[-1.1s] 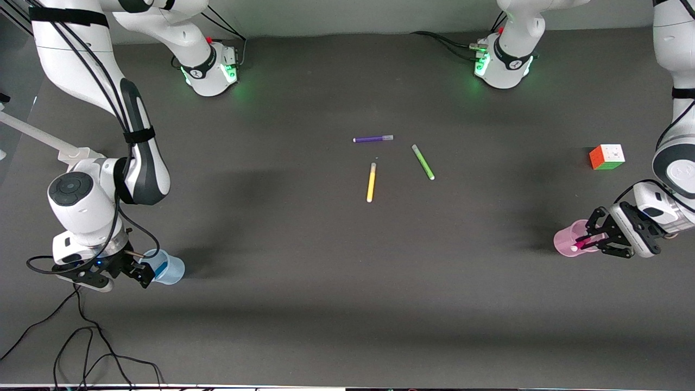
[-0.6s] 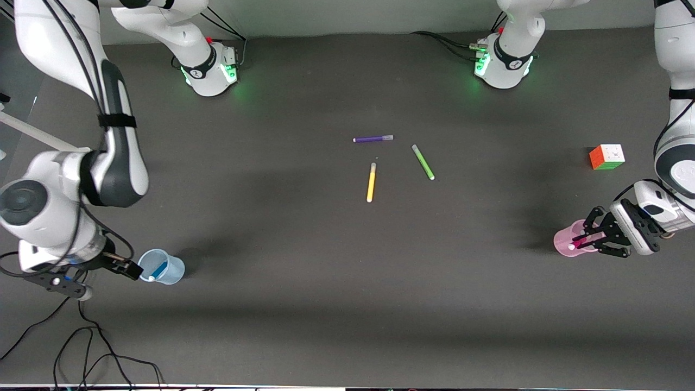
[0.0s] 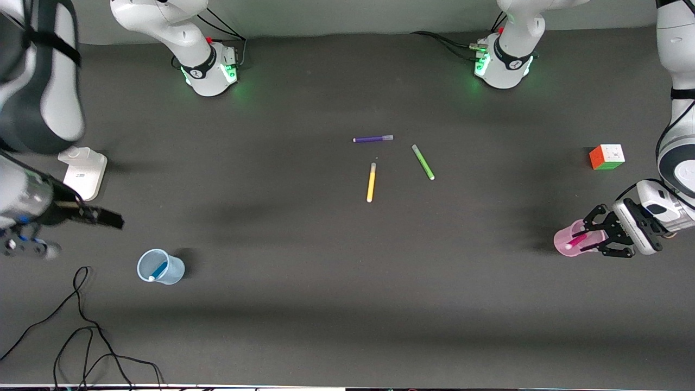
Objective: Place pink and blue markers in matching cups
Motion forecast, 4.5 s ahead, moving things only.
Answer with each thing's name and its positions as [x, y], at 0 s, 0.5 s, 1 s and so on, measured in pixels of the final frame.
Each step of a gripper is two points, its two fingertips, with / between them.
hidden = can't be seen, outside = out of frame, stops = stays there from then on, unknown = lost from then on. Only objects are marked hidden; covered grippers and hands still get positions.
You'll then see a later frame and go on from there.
robot's left gripper: [575, 236]/[582, 249] [576, 237]/[583, 250] [589, 236]/[602, 252] [588, 189]/[613, 205] [555, 172]/[599, 181] [528, 160]/[573, 164] [543, 160]/[591, 164] [558, 143]/[609, 146] [561, 148]/[611, 151] [568, 150]/[618, 151]
robot's right gripper: [83, 216]/[120, 223] [62, 183]/[100, 188] [62, 172]/[99, 176] [73, 169]/[109, 173] [78, 161]/[114, 164] [84, 158]/[121, 159] [96, 156]/[133, 157] stops

